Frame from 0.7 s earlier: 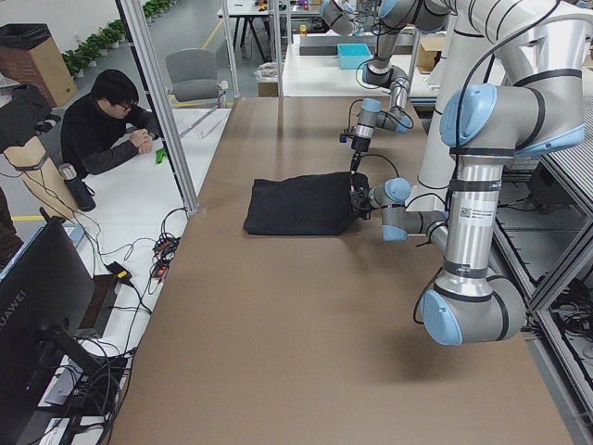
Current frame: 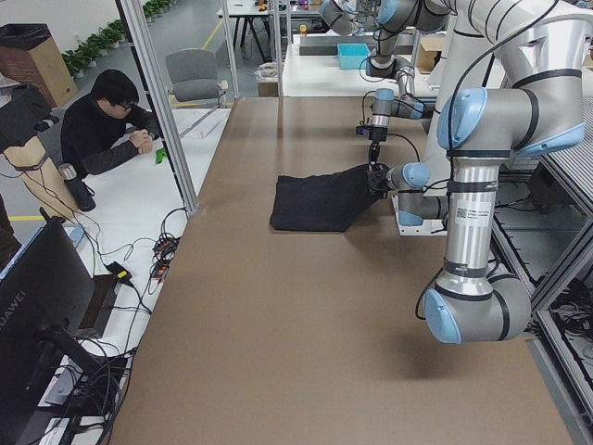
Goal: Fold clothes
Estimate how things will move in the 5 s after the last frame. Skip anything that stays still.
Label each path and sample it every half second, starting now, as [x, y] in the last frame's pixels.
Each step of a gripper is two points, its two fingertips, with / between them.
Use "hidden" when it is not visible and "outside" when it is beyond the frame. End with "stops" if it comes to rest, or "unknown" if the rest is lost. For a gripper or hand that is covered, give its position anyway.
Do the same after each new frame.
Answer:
black garment: [322, 200] [315, 201] [309, 202] [307, 202] [306, 202] stops
left gripper: [380, 197]/[384, 197] [361, 198]/[365, 199] [343, 199]/[346, 200] [327, 202]/[330, 203] [315, 205]/[319, 206] [305, 209]/[309, 209] [295, 212]/[299, 213] [287, 216]/[291, 217] [280, 220]/[284, 221] [275, 222]/[281, 224] [269, 217]/[277, 219]
right gripper: [371, 165]/[373, 165] [353, 165]/[355, 165] [336, 164]/[338, 165] [323, 168]/[326, 169] [316, 170]/[318, 171] [311, 171]/[314, 172] [306, 171]/[309, 172] [304, 172]/[307, 173] [303, 174]/[307, 175] [291, 177]/[295, 178] [265, 172]/[269, 173]

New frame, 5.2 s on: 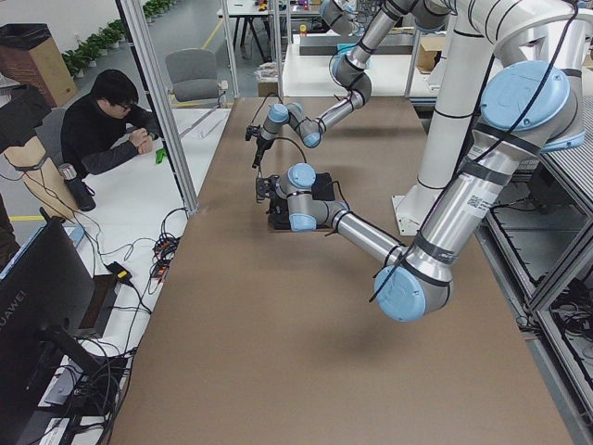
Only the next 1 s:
left gripper: [266, 213]/[273, 215] [245, 228]/[253, 229] [221, 254]/[230, 256]
right gripper: [253, 167]/[257, 168] [254, 156]/[258, 157] [261, 134]/[266, 133]

